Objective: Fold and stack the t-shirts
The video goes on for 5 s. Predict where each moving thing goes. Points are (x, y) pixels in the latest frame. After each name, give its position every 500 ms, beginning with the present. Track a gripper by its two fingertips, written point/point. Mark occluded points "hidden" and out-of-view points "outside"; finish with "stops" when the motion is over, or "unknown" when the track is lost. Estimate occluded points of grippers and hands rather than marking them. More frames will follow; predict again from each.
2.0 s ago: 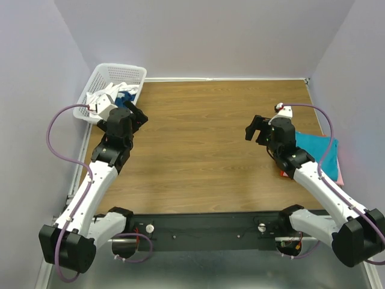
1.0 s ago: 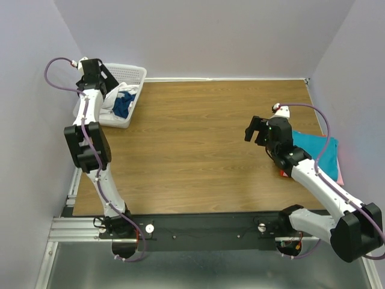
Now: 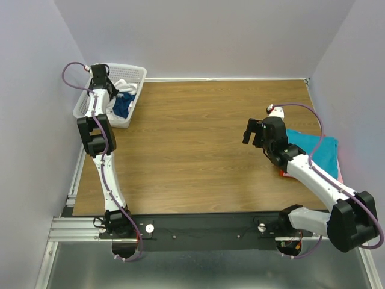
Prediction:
white t-shirt: (112, 98) (112, 96) (110, 84) (123, 72) (168, 83) (195, 120) (212, 141) (212, 141) (212, 141) (211, 141) (206, 139)
robot's left gripper: (112, 95)/(113, 94) (109, 83)/(109, 83) (98, 51)/(98, 51) (109, 12)/(109, 12) (153, 16)/(153, 16) (207, 70)/(223, 71) (170, 117)/(189, 114) (165, 155)/(180, 151) (175, 153)/(176, 152) (175, 147)/(175, 147) (173, 138)/(173, 138)
robot's right gripper: (245, 134)/(264, 136) (245, 134)/(264, 137) (245, 133)/(264, 136) (247, 131)/(266, 134) (253, 127)/(273, 131) (260, 127)/(280, 133) (257, 130)/(276, 135) (246, 122)/(266, 126) (231, 105)/(250, 105) (225, 99)/(236, 98) (233, 100)/(233, 100)

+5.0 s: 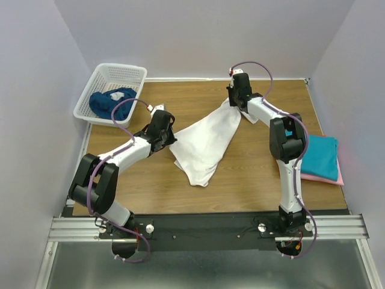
white t-shirt: (206, 139) (202, 127) (215, 127) (207, 140) (213, 140) (213, 138) (211, 136) (206, 132) stops
robot's left gripper: (173, 138)/(173, 138) (157, 102)/(157, 102) (123, 90)/(123, 90) (135, 77)/(135, 77) (138, 127)/(156, 118) (158, 123)/(175, 117) (168, 130)/(184, 127) (152, 129)/(169, 125) (154, 126)/(171, 122) (152, 154)/(170, 147) (153, 183)/(168, 175)
robot's right gripper: (233, 100)/(233, 100) (263, 82)/(263, 82) (307, 83)/(307, 83) (274, 80)/(274, 80) (239, 119)/(258, 118) (235, 123)/(253, 123) (228, 133)/(246, 133) (218, 123)/(234, 122) (220, 117)/(236, 116) (244, 117)/(263, 123) (246, 125)/(265, 131)

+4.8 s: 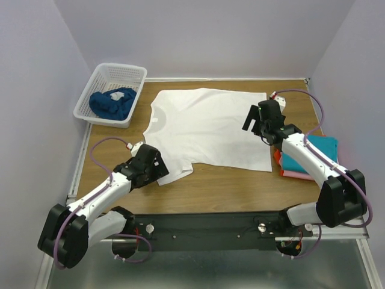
white t-shirt: (205, 131) (205, 131) (206, 130) (206, 130) (206, 129) (206, 129) (206, 129) (203, 122) (198, 122) (198, 136) (204, 154)
robot's left gripper: (149, 180)/(167, 172) (156, 183)/(167, 178) (166, 180)/(166, 180) (164, 173)/(164, 173) (159, 170)/(159, 170) (159, 169)/(159, 169) (159, 169)/(159, 169) (148, 134)/(148, 134) (117, 100)/(117, 100) (78, 93)/(78, 93) (93, 81)/(93, 81)
robot's right gripper: (246, 124)/(265, 131) (247, 126)/(266, 132) (248, 127)/(267, 134) (252, 139)/(271, 147) (256, 162)/(272, 172) (262, 167)/(273, 175) (267, 170)/(267, 170) (270, 137)/(270, 137) (300, 100)/(300, 100) (343, 87)/(343, 87) (332, 92)/(332, 92)

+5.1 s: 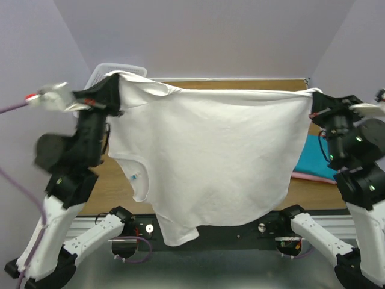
white t-shirt: (206, 155) (206, 167) (208, 148) stops
robot's left gripper: (118, 72)/(118, 72) (155, 102)/(155, 102) (168, 93)/(168, 93) (169, 100)/(169, 100) (166, 108)/(166, 108) (166, 122)/(166, 122) (165, 128)/(165, 128) (155, 127)/(170, 124) (166, 114)/(181, 111) (167, 119)/(182, 116) (164, 117)/(178, 113)
robot's right gripper: (317, 91)/(317, 91) (273, 118)/(273, 118) (270, 112)/(270, 112) (269, 113)/(269, 113) (271, 113)/(271, 113) (272, 116)/(272, 116) (272, 119)/(272, 119) (266, 118)/(279, 123) (252, 111)/(269, 116) (246, 119)/(263, 124) (244, 116)/(260, 121)

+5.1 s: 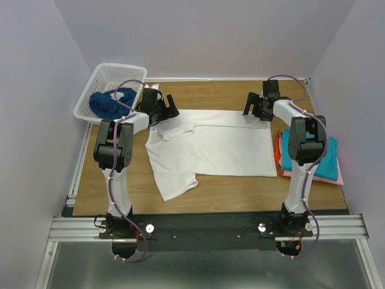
robot's left gripper: (163, 117)/(178, 113) (162, 115)/(176, 111) (160, 105)/(176, 101) (175, 162)/(193, 161) (170, 197)/(186, 189) (169, 198)/(184, 190) (173, 192)/(174, 192) (174, 186)/(174, 186) (174, 183)/(174, 183) stops
robot's right gripper: (243, 115)/(259, 120) (240, 114)/(256, 119) (243, 108)/(260, 113) (254, 126)/(271, 133) (254, 128)/(272, 135) (255, 129)/(273, 135) (256, 131)/(274, 138) (257, 148)/(274, 156) (254, 163)/(269, 174) (258, 165)/(272, 176) (263, 168)/(266, 171)

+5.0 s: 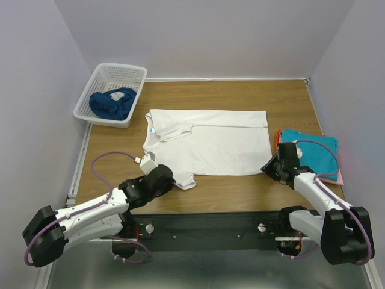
white t-shirt: (206, 144) (206, 142) (206, 137) (206, 133) (206, 132) stops
robot's left gripper: (175, 181)/(175, 181) (174, 174)/(174, 174) (169, 148)/(169, 148) (165, 131)/(165, 131) (165, 122)/(165, 122) (167, 119)/(167, 119) (158, 108)/(175, 104) (165, 124)/(181, 120) (161, 126)/(177, 121) (161, 124)/(176, 119) (180, 117)/(195, 114)
robot's right gripper: (263, 168)/(266, 171) (264, 166)/(264, 166) (263, 152)/(263, 152) (261, 137)/(261, 137) (258, 130)/(258, 130) (256, 127)/(256, 127) (249, 112)/(264, 121) (242, 122)/(257, 129) (241, 112)/(257, 119) (246, 109)/(263, 113) (238, 110)/(254, 111)

